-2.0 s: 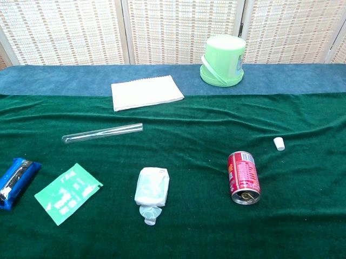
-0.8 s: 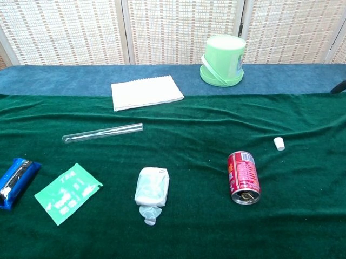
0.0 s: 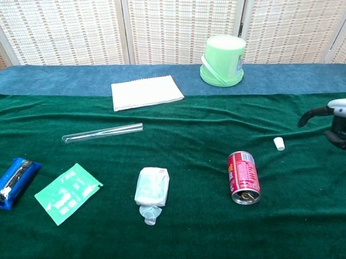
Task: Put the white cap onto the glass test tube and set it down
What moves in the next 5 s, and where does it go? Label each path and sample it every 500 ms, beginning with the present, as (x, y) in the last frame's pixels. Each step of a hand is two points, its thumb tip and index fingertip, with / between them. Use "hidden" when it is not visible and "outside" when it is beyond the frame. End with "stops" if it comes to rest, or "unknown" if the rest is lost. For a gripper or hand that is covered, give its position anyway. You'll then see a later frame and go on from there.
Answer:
white cap: (279, 144) (279, 144) (282, 148) (283, 150) (283, 151) (283, 151) (283, 151) (283, 151) (283, 151) (283, 150) (293, 131)
right robot hand: (325, 133)/(299, 126) (303, 139)/(281, 135) (307, 145)/(283, 141) (310, 148)/(285, 143) (309, 150)/(284, 129) (309, 149)/(284, 123) (302, 153)/(283, 135) (295, 157)/(281, 143) (288, 154)/(280, 146) (286, 153)/(279, 145) (297, 133)/(290, 126)

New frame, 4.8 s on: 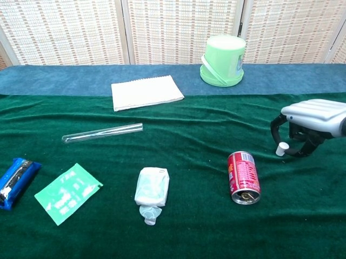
white cap: (282, 149) (309, 104) (331, 93) (338, 97) (338, 100) (338, 103) (339, 103) stops
glass test tube: (103, 133) (103, 133) (103, 133) (103, 133) (101, 132) (99, 132) (97, 130) (97, 130) (96, 131) (95, 132) (93, 132)
left robot hand: outside (0, 108)/(11, 92) (67, 112)/(78, 95) (96, 130)/(108, 113) (87, 135)/(97, 120) (76, 135)/(84, 121) (83, 132)/(90, 120) (100, 133)/(105, 122) (105, 137)/(110, 127) (103, 137)/(106, 128) (99, 136)/(102, 128)
right robot hand: (285, 151)/(279, 144) (314, 106)/(307, 98) (335, 95)/(328, 88) (343, 99)/(336, 92) (343, 102)/(337, 95) (343, 104)/(337, 97) (344, 105)/(337, 97) (345, 107)/(340, 99) stops

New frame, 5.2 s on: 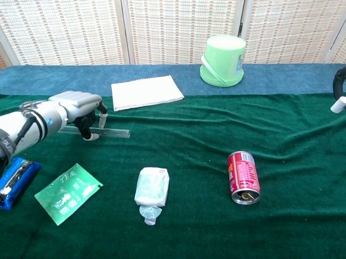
white cap: (339, 105) (317, 87) (252, 64) (220, 63) (204, 71) (196, 76) (198, 80) (194, 83) (189, 87) (188, 90) (183, 90)
glass test tube: (92, 132) (104, 120) (135, 110) (156, 112) (160, 114) (162, 117) (161, 117) (162, 118) (161, 119) (158, 119) (157, 119)
left robot hand: (98, 136)/(101, 127) (104, 123)/(106, 113) (135, 114)/(137, 104) (155, 118)/(157, 108) (159, 119)/(161, 110) (161, 121)/(163, 112) (160, 122)/(162, 113) (162, 122)/(164, 113) (162, 122)/(164, 113) (159, 122)/(161, 113) (156, 123)/(158, 114)
right robot hand: (345, 107)/(338, 99) (323, 89)/(315, 80) (259, 66)/(250, 57) (227, 65)/(217, 56) (210, 73)/(201, 64) (202, 78)/(194, 69) (204, 81)/(196, 73) (200, 85)/(191, 76) (195, 89)/(186, 81) (194, 93)/(185, 84) (194, 78)/(167, 62)

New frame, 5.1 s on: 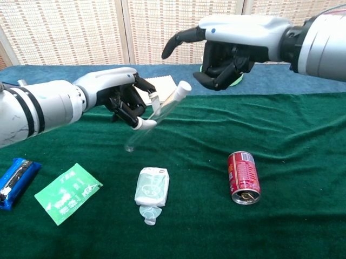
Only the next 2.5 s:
white cap: (182, 90) (145, 104) (138, 135) (137, 143) stops
glass test tube: (156, 119) (109, 111) (102, 133) (101, 139) stops
left robot hand: (156, 123)/(157, 114) (112, 114)/(115, 105) (106, 137)/(109, 128) (99, 135)/(107, 122) (92, 122)/(105, 104) outside
right robot hand: (195, 75)/(163, 57) (265, 34)/(231, 14) (300, 44)/(266, 24) (325, 53)/(295, 33) (345, 57)/(320, 36) outside

